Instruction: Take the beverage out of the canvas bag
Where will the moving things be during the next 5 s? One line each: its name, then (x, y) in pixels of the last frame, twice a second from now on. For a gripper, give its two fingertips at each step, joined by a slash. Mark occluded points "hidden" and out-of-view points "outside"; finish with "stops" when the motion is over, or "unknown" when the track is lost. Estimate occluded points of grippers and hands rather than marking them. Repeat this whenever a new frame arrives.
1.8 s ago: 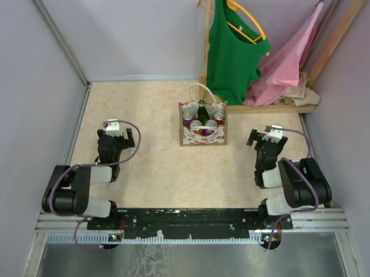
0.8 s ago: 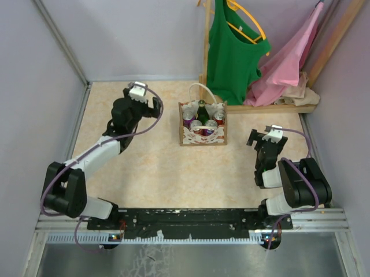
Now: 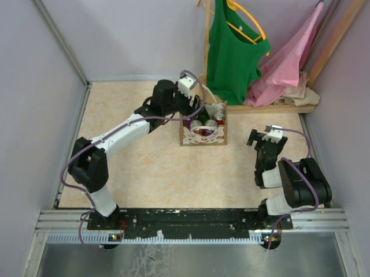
robot's left gripper: (192, 99)/(203, 109) (189, 110)/(203, 120) (192, 119)/(204, 129) (192, 121)/(204, 131) (192, 122)/(203, 132) (194, 123)/(205, 133) (194, 120)/(206, 130) (191, 118)/(203, 128) stops

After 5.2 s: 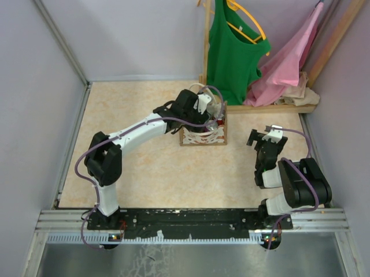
red soda can: hidden hidden hidden hidden hidden hidden (193, 123) (191, 116) (150, 95) (146, 110) (153, 116)
robot's left gripper: (191, 120)/(203, 129) (191, 122)/(202, 131) (190, 123)/(203, 132) (192, 123)/(204, 133) (193, 126)/(202, 132) (192, 124)/(202, 132) (193, 114)/(203, 123) (188, 104)/(199, 114) (144, 83)/(159, 90) (138, 102)/(151, 106) (148, 111)/(160, 113)

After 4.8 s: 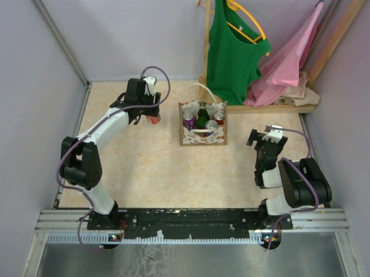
robot's left gripper: (145, 107)/(158, 110) (150, 114)/(162, 116) (149, 113)/(164, 116) (150, 104)/(166, 108) (192, 98)/(206, 111) (204, 108)/(214, 117) (210, 116)/(214, 119) (206, 116)/(219, 125) (206, 118)/(221, 125) (206, 116)/(221, 120) (204, 114)/(219, 118)

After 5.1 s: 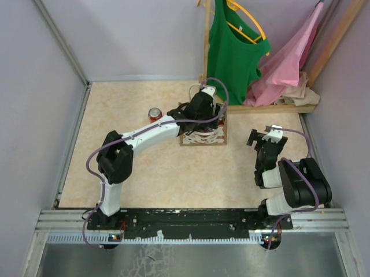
purple soda can: (210, 129) (210, 129) (210, 129) (210, 129) (210, 129) (210, 126) (211, 121) (183, 100) (146, 112) (134, 119) (131, 118)
robot's left gripper: (203, 118)/(218, 121) (202, 120)/(220, 125) (202, 124)/(220, 128) (203, 127)/(220, 131) (206, 128)/(218, 132) (210, 123)/(222, 128) (210, 115)/(222, 122) (169, 86)/(185, 91) (142, 105)/(157, 107) (125, 115)/(139, 114) (124, 115)/(137, 113)

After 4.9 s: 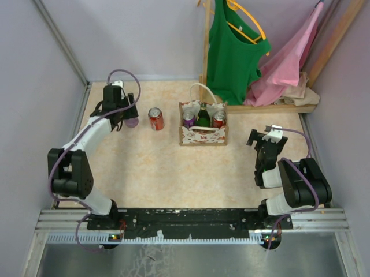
robot's left gripper: (122, 114)/(136, 111) (127, 117)/(140, 115) (126, 117)/(143, 114) (125, 108)/(142, 105) (162, 95)/(176, 98) (192, 109)/(203, 115) (190, 112)/(203, 119) (186, 112)/(200, 120) (184, 111)/(199, 118) (183, 109)/(198, 117) (181, 107)/(196, 115)

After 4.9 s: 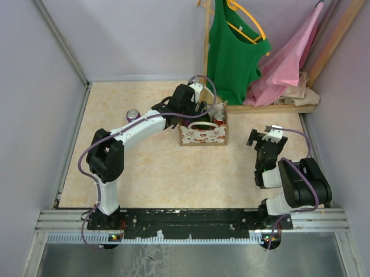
purple soda can: (189, 121) (189, 121) (189, 121) hidden hidden hidden (190, 117) (186, 112) (166, 104) (149, 114) (150, 129)
robot's left gripper: (181, 108)/(197, 115) (181, 107)/(196, 115) (183, 110)/(198, 118) (184, 111)/(199, 119) (182, 113)/(194, 119) (184, 114)/(195, 119) (184, 110)/(195, 116) (181, 102)/(193, 108) (161, 86)/(175, 92) (133, 102)/(147, 105) (144, 122)/(156, 124)

